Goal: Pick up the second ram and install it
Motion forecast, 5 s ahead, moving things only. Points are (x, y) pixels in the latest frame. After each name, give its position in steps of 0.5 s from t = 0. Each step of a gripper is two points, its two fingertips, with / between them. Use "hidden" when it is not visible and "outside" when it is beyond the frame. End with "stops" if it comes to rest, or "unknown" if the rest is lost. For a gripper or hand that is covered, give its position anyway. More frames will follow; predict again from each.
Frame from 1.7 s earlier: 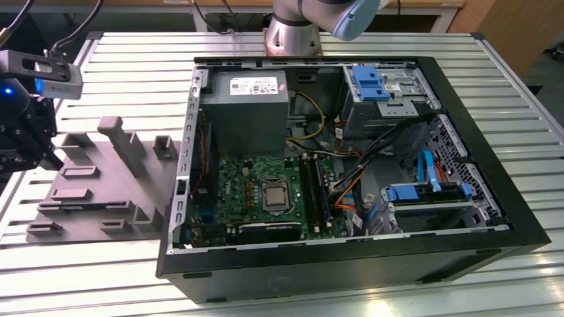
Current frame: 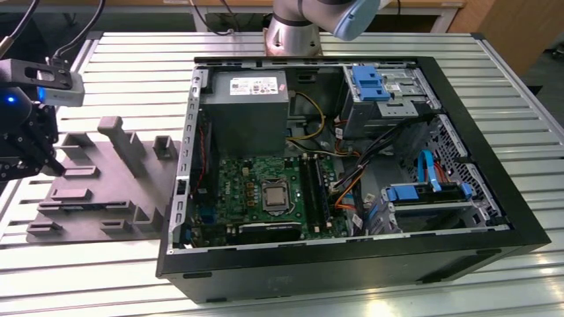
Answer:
gripper: (58, 178)/(58, 179) (58, 180)/(58, 180) (58, 181)/(58, 182) (58, 183)/(58, 183) (58, 185)/(58, 185) (58, 186)/(58, 186) (58, 187)/(58, 187) (59, 188)/(59, 188) (60, 189)/(60, 189) stops

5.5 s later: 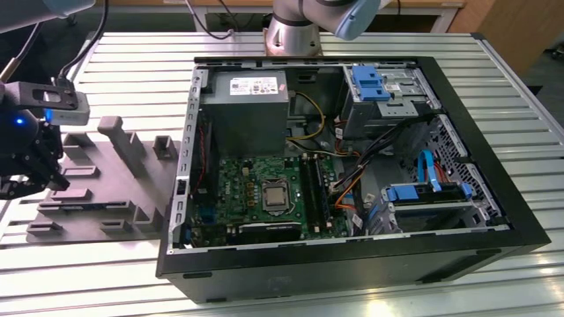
gripper: (63, 193)/(63, 193) (64, 194)/(64, 194) (66, 195)/(66, 196) (67, 196)/(67, 197) (68, 198)/(68, 198) (69, 199)/(69, 199) (70, 199)/(70, 200) stops

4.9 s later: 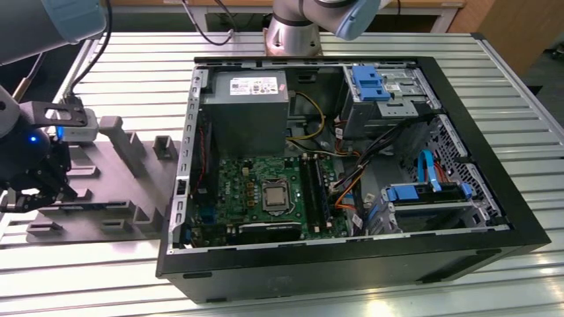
gripper: (71, 203)/(71, 204) (72, 204)/(71, 204) (72, 205)/(72, 205) (72, 205)/(72, 205) (72, 205)/(72, 205) (72, 205)/(72, 205) (75, 199)/(70, 211) (75, 198)/(69, 213) stops

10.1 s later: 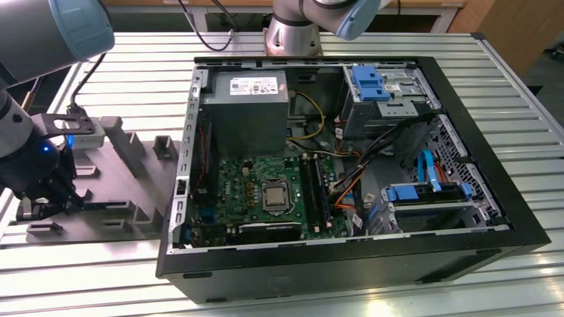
black RAM stick: (86, 207) (86, 207) (86, 207) (86, 206) (85, 206) (85, 206) (83, 205) (81, 203) (79, 201) (77, 199) (74, 197)
gripper: (78, 210)/(78, 212) (78, 210)/(78, 212) (78, 210)/(78, 211) (78, 209)/(77, 211) (78, 210)/(77, 211) (77, 210)/(77, 211) (76, 209)/(76, 210) (74, 207)/(74, 208) (71, 205)/(71, 206) (69, 203)/(68, 204) (65, 200)/(65, 201)

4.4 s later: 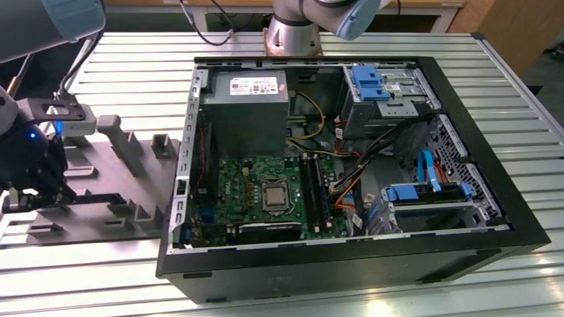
black RAM stick: (78, 200) (75, 197) (72, 195) (69, 193) (67, 190) (65, 188) (63, 185) (61, 183) (59, 180) (56, 178) (55, 177)
gripper: (69, 203)/(69, 204) (66, 201)/(66, 202) (63, 198)/(63, 200) (61, 196)/(60, 197) (58, 194)/(57, 195) (55, 191)/(54, 193) (52, 189)/(51, 190) (49, 187)/(49, 188) (47, 185)/(46, 186) (45, 183)/(44, 184) (42, 181)/(42, 183)

